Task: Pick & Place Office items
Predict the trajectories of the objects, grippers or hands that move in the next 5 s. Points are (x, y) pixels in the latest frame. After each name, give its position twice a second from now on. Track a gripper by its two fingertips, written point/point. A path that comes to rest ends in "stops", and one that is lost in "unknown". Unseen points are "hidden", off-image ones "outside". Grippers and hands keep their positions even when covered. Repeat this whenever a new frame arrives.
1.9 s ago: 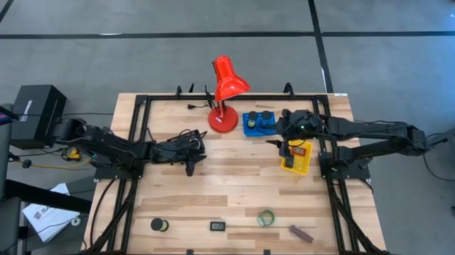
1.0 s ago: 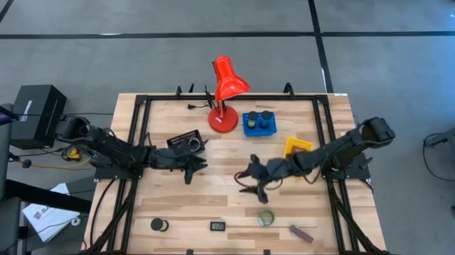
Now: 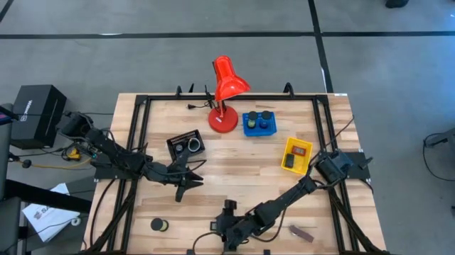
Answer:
small black digital timer: (218, 226) (218, 226) (218, 226) (220, 226) (222, 225) hidden (274, 174) (291, 159) hidden hidden hidden
robot's right gripper: (214, 233)/(215, 220) (219, 232)/(220, 219) (220, 232)/(221, 220) (222, 232)/(222, 220) (224, 230)/(224, 223) (238, 215)/(238, 207) (279, 173)/(281, 165) (298, 158)/(302, 153) (297, 162)/(303, 159) (299, 167)/(308, 160) (293, 166)/(302, 158)

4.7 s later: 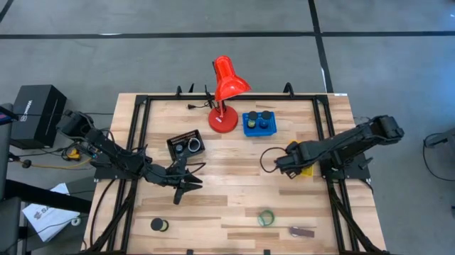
robot's left gripper: (202, 183)/(202, 187) (202, 183)/(202, 187) (202, 183)/(202, 187) (202, 187)/(201, 191) (204, 181)/(203, 185) (204, 181)/(203, 186) (209, 189)/(207, 200) (198, 196)/(195, 208) (171, 202)/(171, 212) (165, 210)/(166, 220) (165, 214)/(167, 223)
robot's right gripper: (298, 165)/(307, 158) (290, 170)/(298, 161) (276, 194)/(281, 183) (262, 196)/(264, 182) (262, 192)/(262, 179) (255, 186)/(252, 173) (254, 181)/(251, 167) (252, 171)/(250, 157) (250, 161)/(249, 147) (249, 153)/(249, 139) (247, 148)/(248, 134)

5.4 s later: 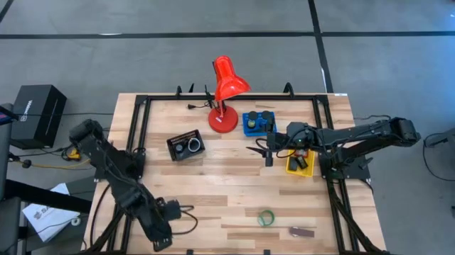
green bottle with black cap: hidden hidden hidden hidden (159, 225) (159, 225) (160, 224) (164, 221) (176, 215) (199, 194) (219, 168)
robot's left gripper: (170, 230)/(171, 238) (168, 214)/(169, 221) (165, 216)/(167, 224) (158, 216)/(159, 230) (156, 216)/(157, 231) (156, 218)/(158, 232) (157, 219)/(158, 230) (160, 217)/(161, 227) (168, 213)/(170, 223) (197, 187)/(197, 197) (224, 163)/(223, 173)
robot's right gripper: (246, 146)/(247, 133) (246, 147)/(247, 133) (246, 147)/(247, 134) (246, 147)/(247, 134) (246, 147)/(247, 134) (246, 147)/(247, 134) (246, 144)/(248, 131) (246, 145)/(248, 132) (246, 145)/(248, 132) (247, 152)/(247, 139) (244, 171)/(243, 158)

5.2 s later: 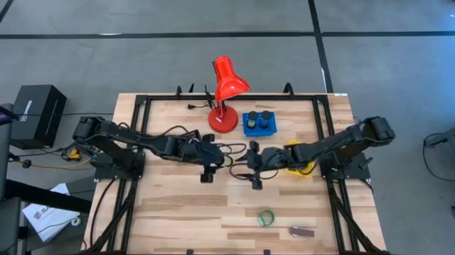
green bottle with black cap: (223, 159) (220, 158) (221, 157) (223, 156) (223, 156) (223, 156) (225, 155) (233, 152) (247, 138) (262, 122) (261, 121)
robot's left gripper: (224, 156)/(224, 167) (223, 155)/(223, 165) (226, 154)/(226, 164) (226, 153)/(228, 163) (226, 153)/(228, 162) (226, 152)/(229, 163) (225, 145)/(228, 154) (218, 127)/(221, 135) (215, 125)/(218, 132) stops
robot's right gripper: (237, 174)/(236, 161) (222, 170)/(223, 158) (218, 165)/(220, 153) (218, 162)/(220, 154) (219, 163)/(221, 156) (219, 163)/(221, 156) (222, 162)/(224, 156) (233, 157)/(236, 153) (251, 143)/(254, 138) (264, 125)/(268, 122) (252, 123)/(255, 120)

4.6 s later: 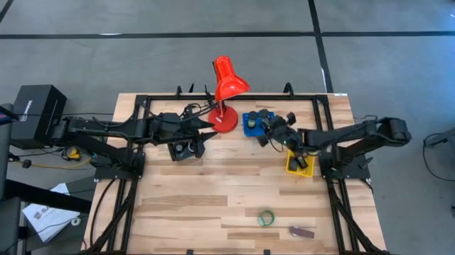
green bottle with black cap: (265, 119) (260, 121) (255, 123) (248, 124) (249, 125) (251, 126) stops
robot's left gripper: (215, 124)/(218, 131) (215, 125)/(218, 131) (215, 125)/(218, 131) (215, 125)/(218, 131) (215, 125)/(218, 131) (215, 125)/(218, 131) (216, 128)/(218, 134) (214, 148)/(215, 155) (209, 157)/(210, 164) stops
robot's right gripper: (263, 122)/(267, 119) (251, 124)/(254, 121) (251, 125)/(255, 122) (250, 127)/(257, 121) (253, 128)/(258, 122) (252, 128)/(256, 124) (258, 158)/(258, 158) (254, 166)/(254, 166) (250, 199)/(249, 194) (266, 215)/(264, 207) (265, 210)/(263, 206)

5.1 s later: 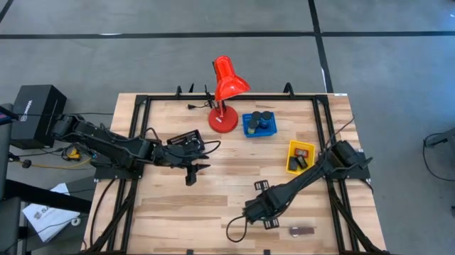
green tape roll: hidden (257, 168) (246, 160) (236, 155) (231, 157) (229, 157) (229, 157) (229, 158) (229, 159) (227, 157) (224, 154)
robot's left gripper: (209, 158)/(210, 165) (210, 158)/(211, 165) (211, 158)/(212, 164) (220, 161)/(221, 168) (226, 164)/(226, 171) (226, 164)/(226, 171) (228, 161)/(229, 168) (229, 165)/(229, 168) (229, 167)/(229, 167) (229, 163)/(229, 163) (221, 146)/(221, 146)
robot's right gripper: (263, 206)/(262, 205) (255, 164)/(255, 164) (252, 147)/(252, 147) (235, 150)/(235, 150) (228, 151)/(228, 151) (229, 153)/(229, 153) (228, 151)/(228, 151) (228, 151)/(228, 151) (228, 153)/(228, 153) (228, 157)/(229, 154) (231, 160)/(231, 157)

